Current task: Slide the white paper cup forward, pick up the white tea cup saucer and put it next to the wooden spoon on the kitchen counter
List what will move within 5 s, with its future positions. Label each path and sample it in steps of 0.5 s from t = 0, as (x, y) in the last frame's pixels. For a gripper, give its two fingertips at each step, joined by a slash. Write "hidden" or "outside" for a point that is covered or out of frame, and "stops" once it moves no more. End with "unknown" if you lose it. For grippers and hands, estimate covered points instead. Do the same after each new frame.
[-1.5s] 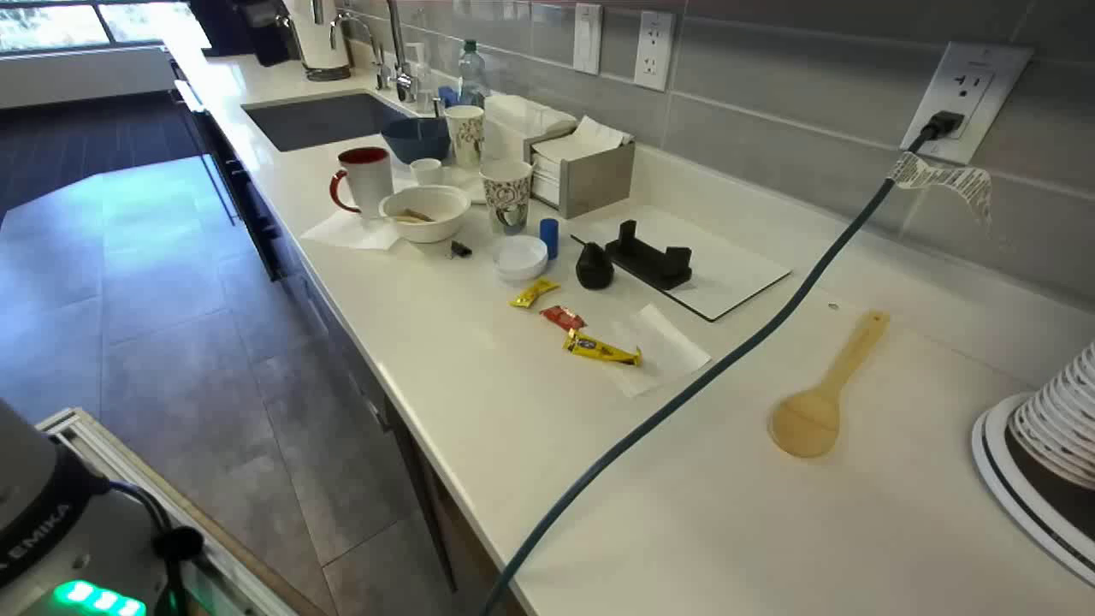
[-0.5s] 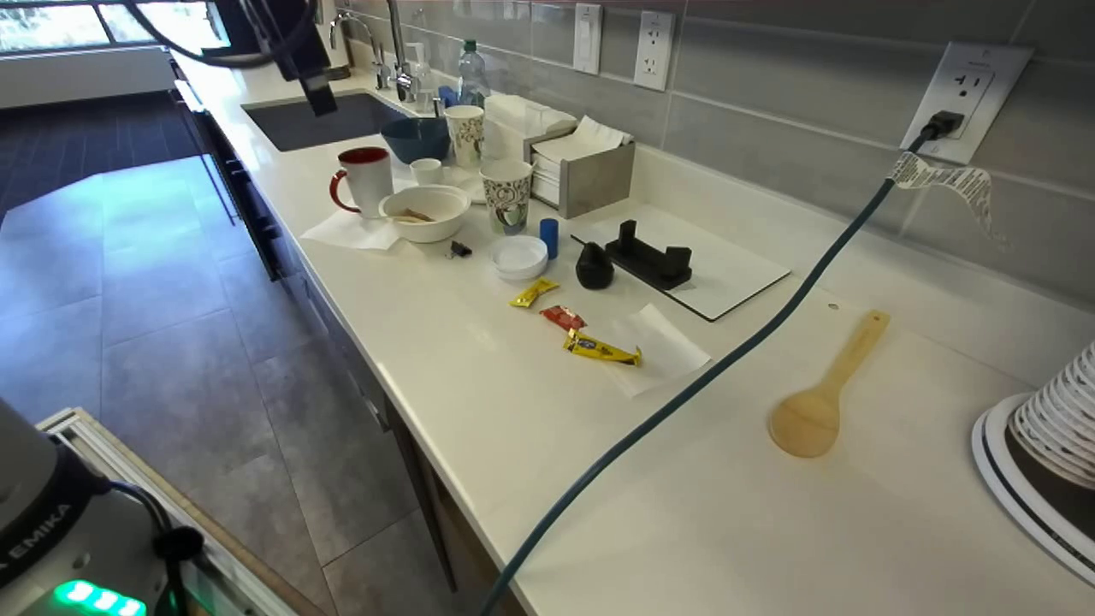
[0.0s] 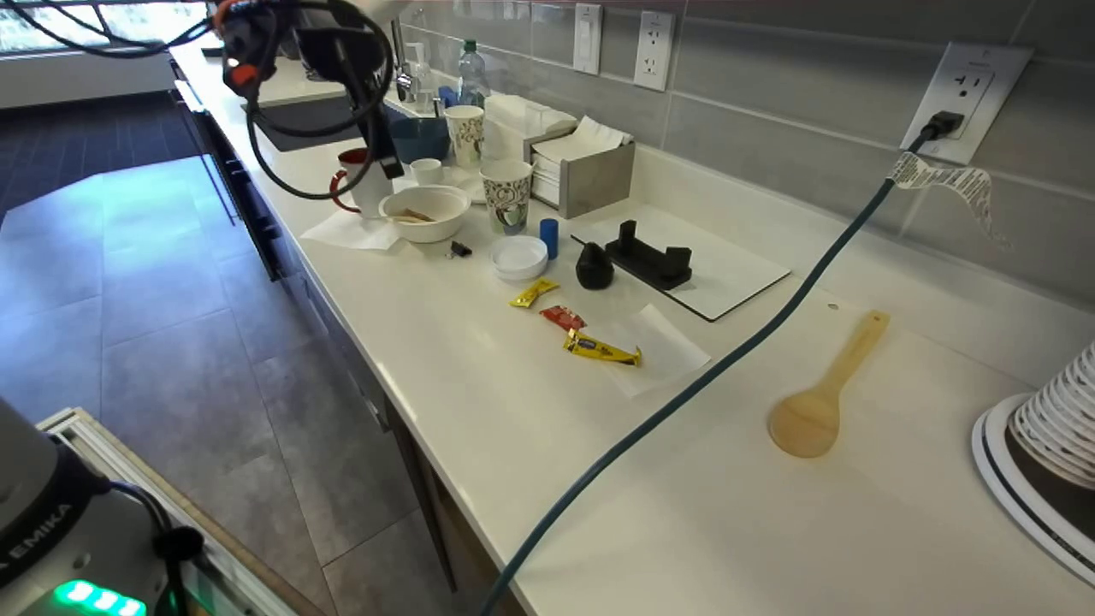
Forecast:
patterned white paper cup: (508, 197) (508, 197) (508, 197) (510, 196) (513, 195) (512, 196) (512, 197) (512, 197) (524, 197) (538, 197) (545, 198)
gripper: (398, 174)/(387, 135) (420, 196)/(418, 158) (446, 187)/(446, 165) (464, 186)/(464, 185) (483, 195)/(483, 195) (483, 214)/(483, 214) (479, 223)/(479, 222) (480, 213)/(480, 212) (499, 214)/(499, 214) (511, 212)/(511, 212) (519, 220)/(519, 220)

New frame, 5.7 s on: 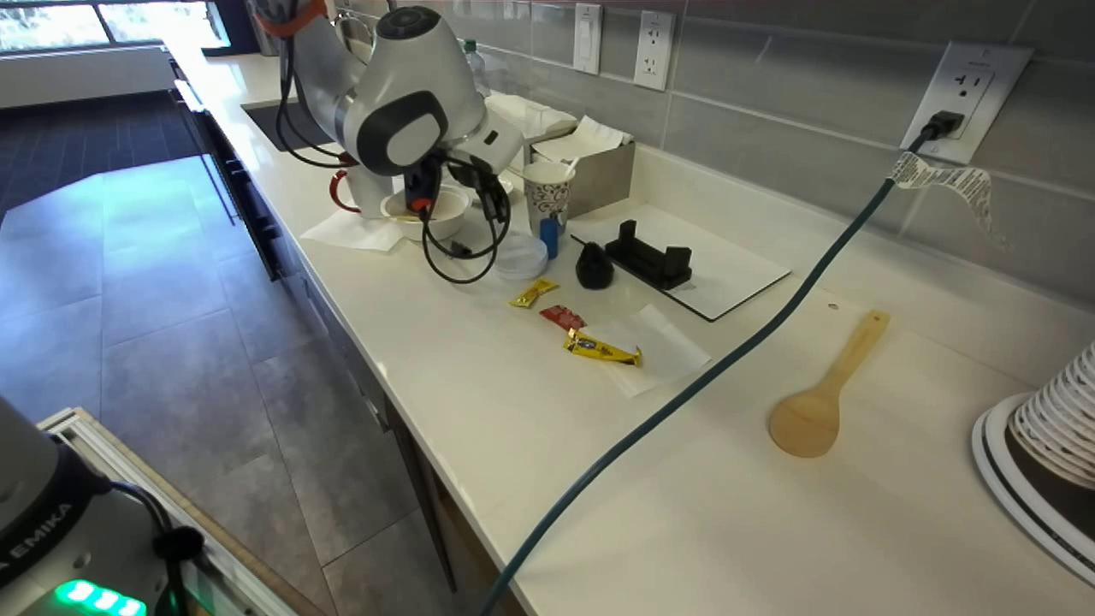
gripper: (504, 218)/(504, 217) (483, 220)/(483, 219) (480, 226)/(480, 226) (470, 228)/(470, 228) (470, 227)/(470, 227) (482, 187)/(482, 183) (480, 184)/(475, 157) (484, 189)/(477, 151) (484, 212)/(478, 170) stops

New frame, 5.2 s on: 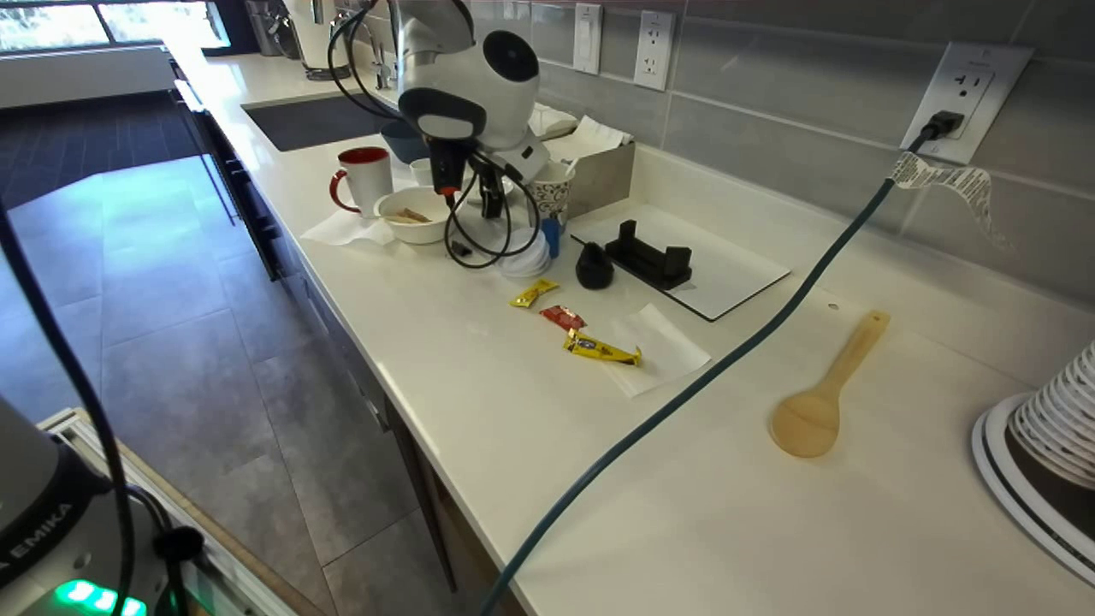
white saucer: (477, 185) (477, 185) (477, 185) (477, 185) (479, 183) (485, 176) (501, 163) (500, 147) (520, 128) (546, 109) (583, 115)
gripper: (487, 214)/(480, 174) (490, 212)/(483, 172) (489, 205)/(485, 183) (488, 200)/(487, 194) (488, 198)/(487, 195) (486, 190)/(486, 188) (493, 182)/(492, 179) (489, 170)/(489, 167) (491, 146)/(491, 143) (524, 106)/(524, 102) (573, 135)/(574, 130)

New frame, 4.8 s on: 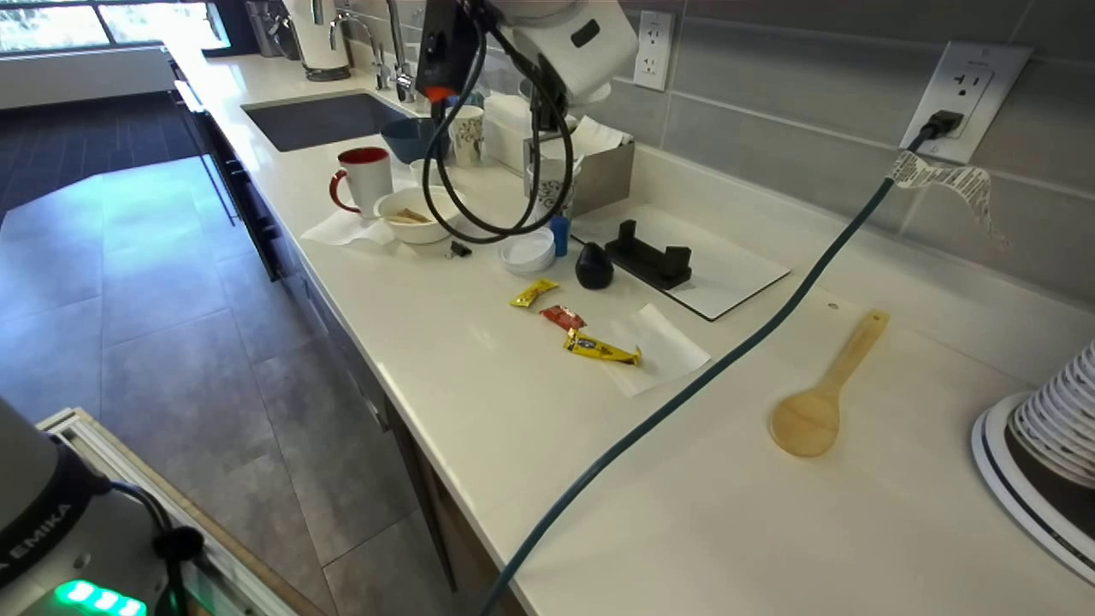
white saucer: (561, 98) (605, 134) (614, 153) (642, 188) (685, 224) (713, 259) (717, 302) (717, 312) (718, 317) (718, 321) (715, 327)
gripper: (557, 115)/(558, 110) (585, 158)/(587, 154) (584, 164)/(586, 160) (614, 206)/(616, 202) (644, 237)/(647, 233) (669, 270)/(673, 267) (668, 310)/(672, 307) (671, 315)/(675, 312) (671, 322)/(675, 319) (674, 320)/(678, 317) (672, 333)/(676, 331)

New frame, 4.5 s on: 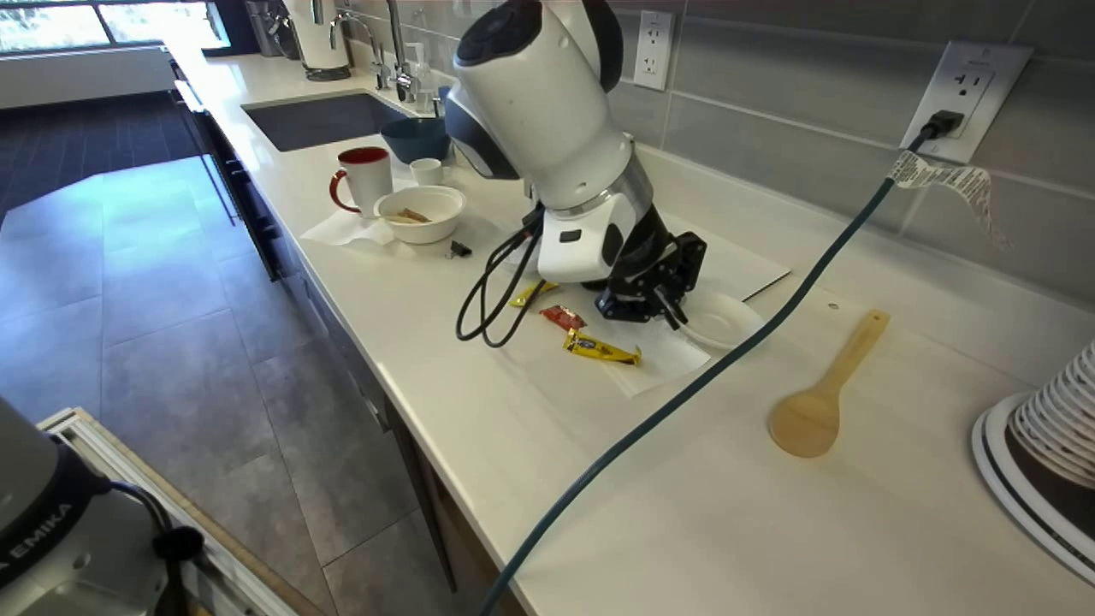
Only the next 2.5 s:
gripper: (674, 321)/(678, 318) (672, 334)/(676, 331) (665, 340)/(681, 329) (657, 343)/(683, 325) (638, 340)/(688, 292) (600, 315)/(639, 252)

